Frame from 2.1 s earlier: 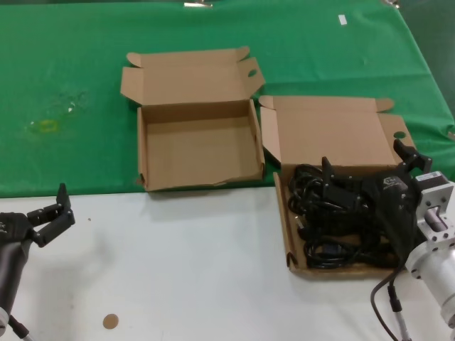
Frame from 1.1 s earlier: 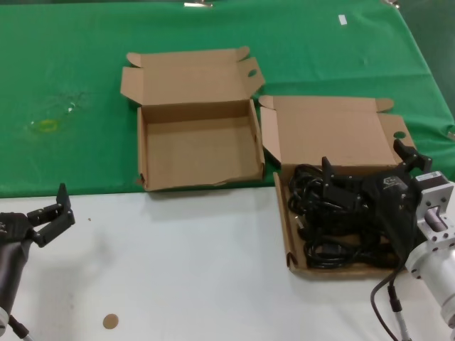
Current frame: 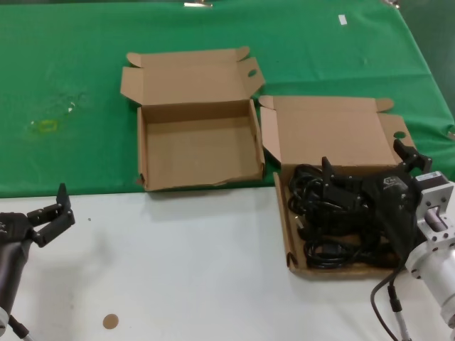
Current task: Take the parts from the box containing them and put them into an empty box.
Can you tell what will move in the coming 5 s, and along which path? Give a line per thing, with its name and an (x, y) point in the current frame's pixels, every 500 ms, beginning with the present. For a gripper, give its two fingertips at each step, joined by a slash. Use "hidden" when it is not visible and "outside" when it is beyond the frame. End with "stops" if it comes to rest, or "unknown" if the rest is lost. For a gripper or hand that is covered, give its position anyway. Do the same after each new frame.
robot's left gripper: outside/(64, 185) outside/(64, 185) outside/(64, 185) outside/(60, 183) (3, 181)/(49, 178) (17, 178)/(37, 176) (25, 176)/(30, 176) stops
robot's right gripper: (328, 162)/(396, 145) (328, 162)/(396, 145) (328, 162)/(396, 145) (328, 162)/(396, 145) (328, 162)/(397, 145) (338, 161)/(405, 133) (344, 185)/(395, 133) (364, 221)/(393, 155) (368, 251)/(381, 182) (361, 241)/(369, 185) (357, 230)/(362, 193)

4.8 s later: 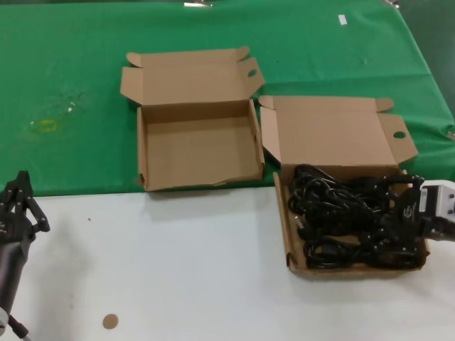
bundled black power cord: (341, 200) (341, 198) (341, 189) (296, 161) (251, 134) (215, 115) (205, 112) (200, 116) (198, 130) (191, 139) (191, 140)
robot's right gripper: (357, 232)/(363, 191) (358, 222)/(360, 201) (353, 205)/(354, 193) (314, 170)/(315, 158) (255, 136)/(256, 125) (216, 117)/(217, 105) (201, 116)/(202, 105) (204, 118)/(205, 108) (205, 120)/(206, 104) (208, 122)/(213, 88) (203, 135)/(214, 83)

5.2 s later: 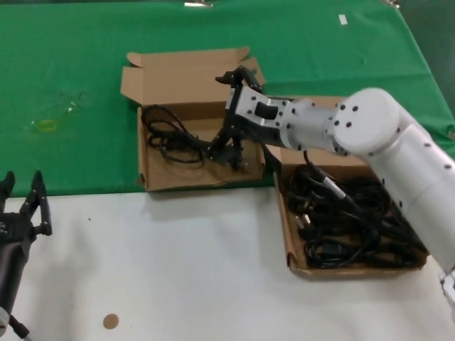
robot's left gripper: (19, 177)/(35, 176) (8, 180)/(45, 177) outside/(52, 179) outside/(57, 181) outside/(63, 185) stops
robot's right gripper: (199, 141)/(218, 84) (203, 147)/(238, 92) (226, 149)/(275, 104) (265, 152)/(324, 121) (313, 160)/(380, 142) (319, 161)/(387, 144) stops

